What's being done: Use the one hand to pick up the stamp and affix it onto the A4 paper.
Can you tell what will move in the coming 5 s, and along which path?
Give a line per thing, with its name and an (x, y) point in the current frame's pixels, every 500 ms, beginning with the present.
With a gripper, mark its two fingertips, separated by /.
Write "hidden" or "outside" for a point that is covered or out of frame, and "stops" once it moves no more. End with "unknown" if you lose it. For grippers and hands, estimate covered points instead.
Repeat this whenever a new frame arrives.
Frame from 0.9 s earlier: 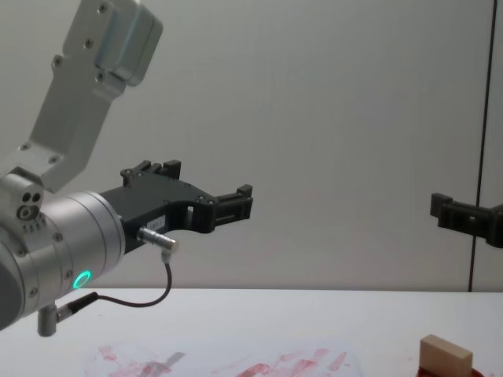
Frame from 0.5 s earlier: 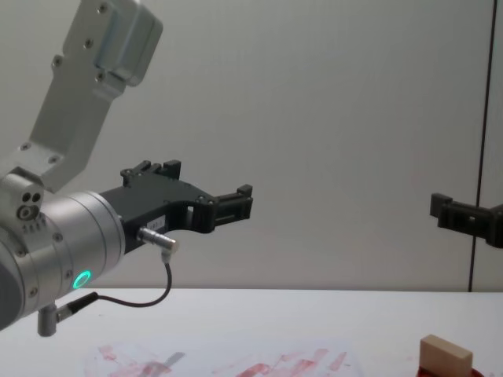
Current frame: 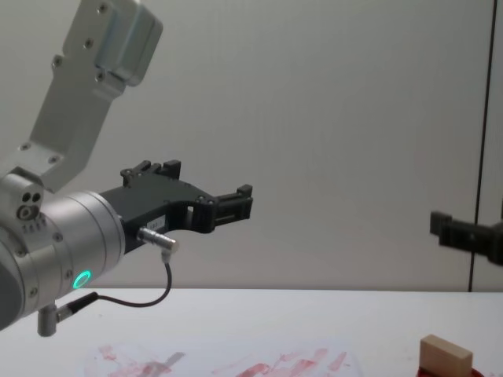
wooden block stamp: (446, 359) (446, 359) (446, 359) (446, 359) (446, 359) (438, 342) (407, 320) (378, 332) (356, 364) (359, 355) (368, 336)
right gripper: (436, 221)/(501, 207) (439, 285)/(501, 264) (434, 322)/(491, 296) (427, 348)/(474, 322) (437, 361)/(466, 344) (436, 348)/(458, 337) (407, 325)/(428, 314) (377, 337)/(398, 326) (354, 370)/(375, 359) (358, 362)/(378, 351) (367, 342)/(388, 332)

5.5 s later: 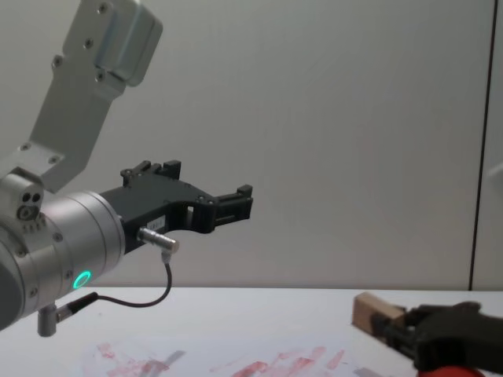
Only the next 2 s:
wooden block stamp: (378, 317) (406, 327) (435, 337) (451, 349) (449, 362)
right gripper: (377, 323)/(398, 313) (405, 332)/(427, 323) (433, 342)/(455, 333) (449, 353)/(472, 342) (446, 364)/(470, 350)

